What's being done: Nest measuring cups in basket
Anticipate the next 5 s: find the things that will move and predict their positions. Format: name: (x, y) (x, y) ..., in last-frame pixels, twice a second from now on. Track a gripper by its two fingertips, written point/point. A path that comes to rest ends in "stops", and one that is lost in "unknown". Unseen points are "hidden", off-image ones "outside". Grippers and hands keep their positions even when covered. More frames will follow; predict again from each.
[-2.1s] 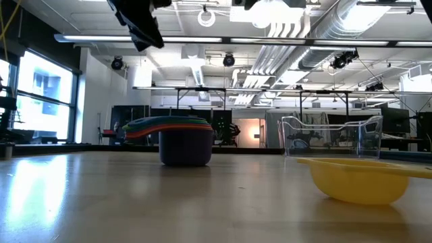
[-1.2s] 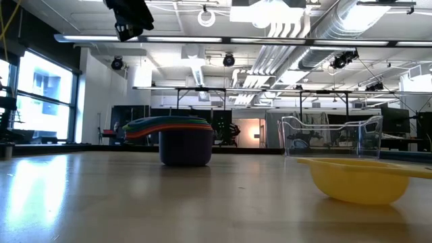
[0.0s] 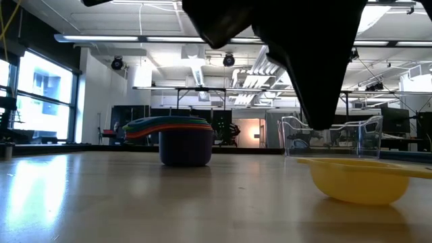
yellow measuring cup: (365, 180) (365, 180) (346, 158) (323, 131) (300, 103) (235, 95) (160, 92) (154, 95) (166, 100) (170, 108) (171, 113)
robot's left gripper: outside outside outside outside outside outside outside outside (64, 2)/outside stops
robot's right gripper: (323, 128)/(318, 126) (332, 158)/(325, 152) (356, 183)/(349, 175) (355, 167)/(355, 167) (299, 100)/(300, 100) (189, 99)/(189, 99) (175, 100)/(175, 100) (201, 96)/(201, 96) (199, 101)/(199, 101) (200, 108)/(201, 108) (196, 107)/(204, 109)

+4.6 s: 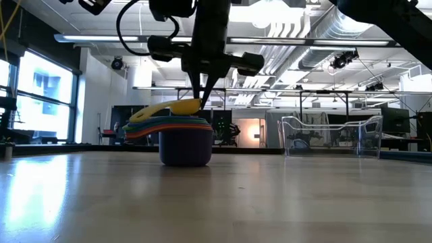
yellow measuring cup: (170, 109) (171, 114) (171, 119) (171, 119) (171, 119) (170, 119) (167, 119) (164, 119) stops
robot's left gripper: (64, 2)/outside (64, 2)/outside (67, 9)/(59, 4) (102, 57)/(96, 55) (114, 86)/(109, 85) (122, 118)/(117, 117) (130, 135)/(124, 135) (140, 123)/(135, 122) (137, 125)/(132, 124) (117, 103)/(112, 101) (106, 29)/(101, 25)
robot's right gripper: (199, 108)/(202, 108) (195, 107)/(204, 108) (184, 87)/(195, 90) (191, 101)/(203, 103) (174, 125)/(185, 128) (176, 126)/(187, 129) (177, 127)/(187, 129) (172, 125)/(182, 128) (180, 128)/(191, 130) (191, 108)/(202, 110) (200, 83)/(210, 85)

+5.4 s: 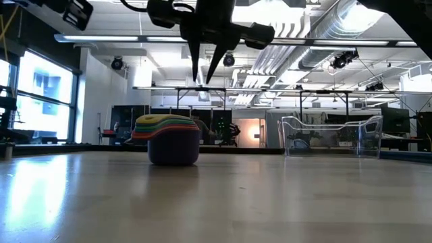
robot's left gripper: outside outside (87, 8)/(83, 3) (97, 37)/(94, 33) (106, 63)/(104, 61) (111, 67)/(110, 67) stops
robot's right gripper: (197, 81)/(207, 83) (194, 81)/(203, 83) (193, 82)/(202, 84) (192, 82)/(201, 84) (177, 77)/(186, 80) (167, 69)/(176, 73) (166, 67)/(176, 71) (143, 54)/(152, 59) (117, 38)/(125, 44) (136, 66)/(146, 72) (136, 77)/(169, 93)

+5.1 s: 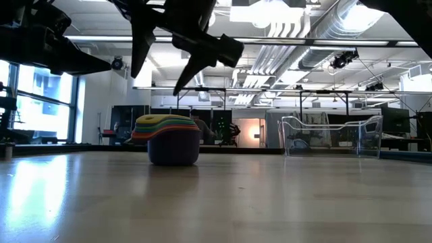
yellow measuring cup: (163, 119) (163, 119) (163, 119) (163, 119) (163, 118) (161, 116) (159, 112) (168, 110) (176, 107) (180, 110) (181, 118)
stack of multicolored measuring cups: (169, 140) (169, 140) (169, 140) (169, 140) (169, 139) (168, 138) (167, 136) (176, 134) (185, 132) (191, 134) (193, 140)
robot's right gripper: (136, 77)/(173, 94) (136, 98)/(186, 115) (133, 130)/(182, 145) (134, 145)/(170, 156) (142, 147)/(159, 152) (137, 144)/(153, 150) (134, 140)/(148, 146) (146, 145)/(162, 150) (157, 137)/(172, 141) (157, 138)/(172, 141) (155, 137)/(178, 143)

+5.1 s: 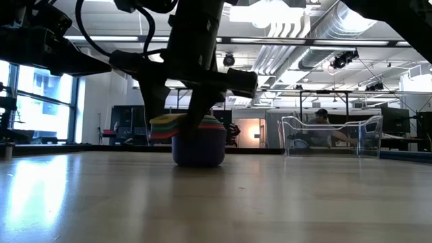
yellow measuring cup: (181, 120) (192, 119) (193, 122) (196, 123) (202, 121) (203, 122) (202, 112) (209, 85) (225, 61) (247, 59) (274, 72)
stack of multicolored measuring cups: (193, 141) (198, 142) (200, 142) (202, 142) (204, 142) (201, 142) (197, 130) (204, 100) (218, 73) (242, 68) (268, 79)
robot's right gripper: (158, 137)/(184, 144) (178, 124)/(206, 128) (174, 128)/(203, 132) (178, 140)/(206, 143) (193, 142)/(212, 143) (195, 142)/(213, 142) (190, 138)/(207, 140) (207, 96)/(221, 97) (224, 71)/(235, 72) (249, 68)/(255, 69) (282, 77)/(287, 78)

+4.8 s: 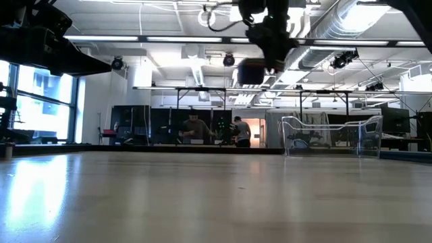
yellow measuring cup: (262, 63) (292, 84) (321, 104) (325, 113) (329, 122) (331, 125) (332, 127) (336, 133) stops
stack of multicolored measuring cups: (257, 71) (286, 91) (315, 112) (319, 122) (323, 132) (325, 136) (327, 139) (329, 143) stops
robot's right gripper: (268, 72)/(273, 72) (304, 91)/(309, 93) (330, 113)/(334, 114) (330, 122)/(333, 123) (337, 128)/(341, 129) (340, 132)/(344, 134) (344, 132)/(349, 133) (342, 123)/(349, 126) (289, 75)/(299, 83) (250, 24)/(253, 38) (308, 14)/(298, 37)

